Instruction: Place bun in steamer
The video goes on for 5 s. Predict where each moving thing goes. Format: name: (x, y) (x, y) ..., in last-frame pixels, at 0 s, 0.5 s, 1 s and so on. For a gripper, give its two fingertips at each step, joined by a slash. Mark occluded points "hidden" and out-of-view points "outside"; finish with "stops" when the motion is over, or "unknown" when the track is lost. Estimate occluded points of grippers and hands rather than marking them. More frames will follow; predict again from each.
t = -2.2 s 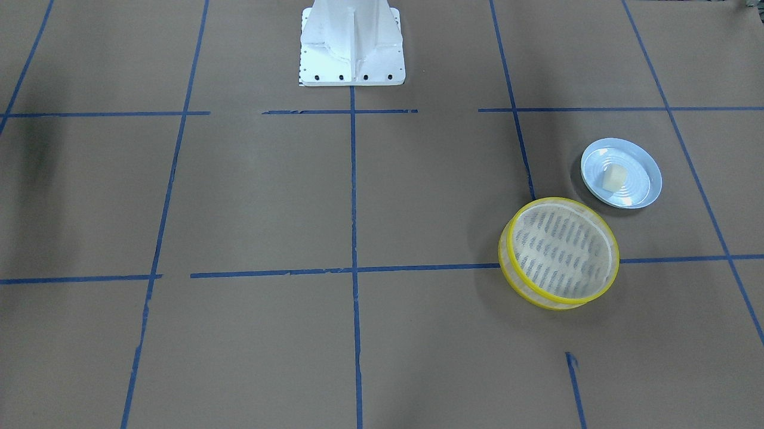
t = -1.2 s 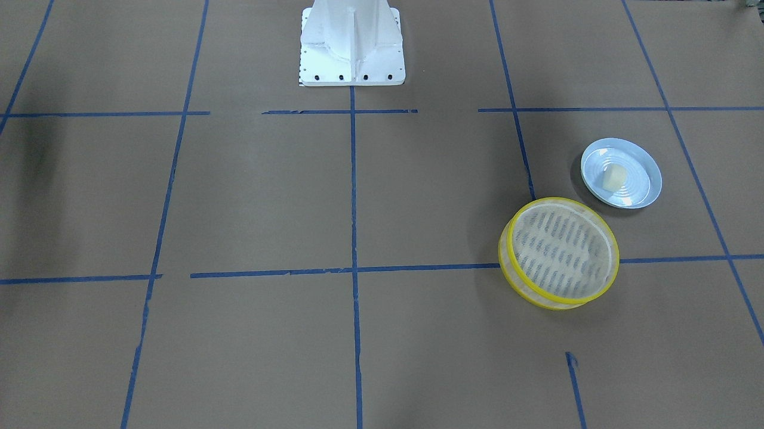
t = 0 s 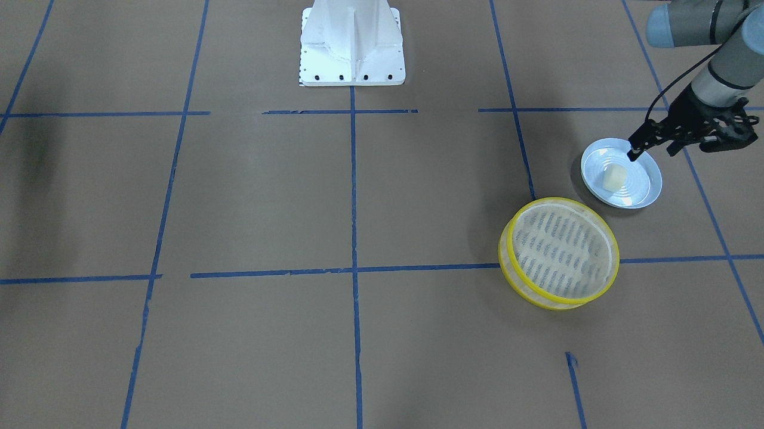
white bun: (614, 178) (614, 178) (614, 178) (614, 178) (614, 178) (614, 179) (614, 179) (614, 180) (634, 184) (664, 189) (694, 194)
robot's left gripper: (668, 153)/(632, 158) (645, 165)/(611, 169) (632, 172)/(597, 175) (630, 173)/(595, 176) (630, 172)/(597, 175) (625, 174)/(598, 176) (619, 175)/(603, 177) (617, 175)/(606, 176) (618, 172)/(609, 172) (667, 162)/(657, 163) (714, 178)/(701, 179)

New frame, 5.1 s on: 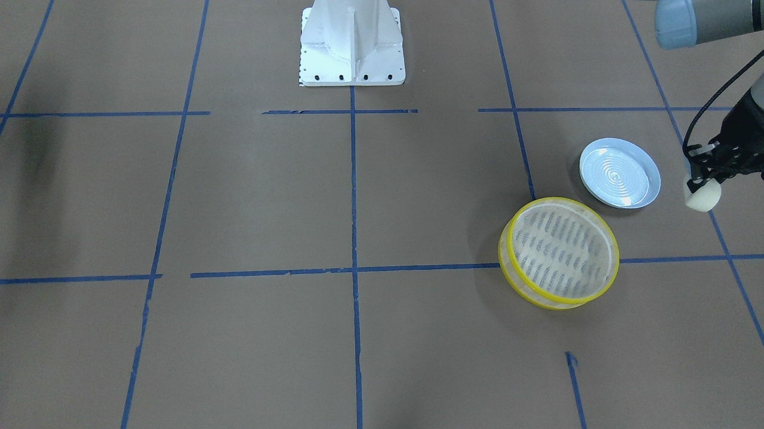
white bun: (703, 195) (646, 212) (590, 229) (567, 239) (568, 244) (563, 247) stops
robot's left gripper: (707, 184)/(693, 186) (610, 201)/(598, 202) (564, 222)/(553, 223) (566, 237)/(556, 238) (572, 242)/(559, 243) (587, 238)/(546, 242) (629, 211)/(583, 211) (763, 189)/(714, 188) outside outside outside

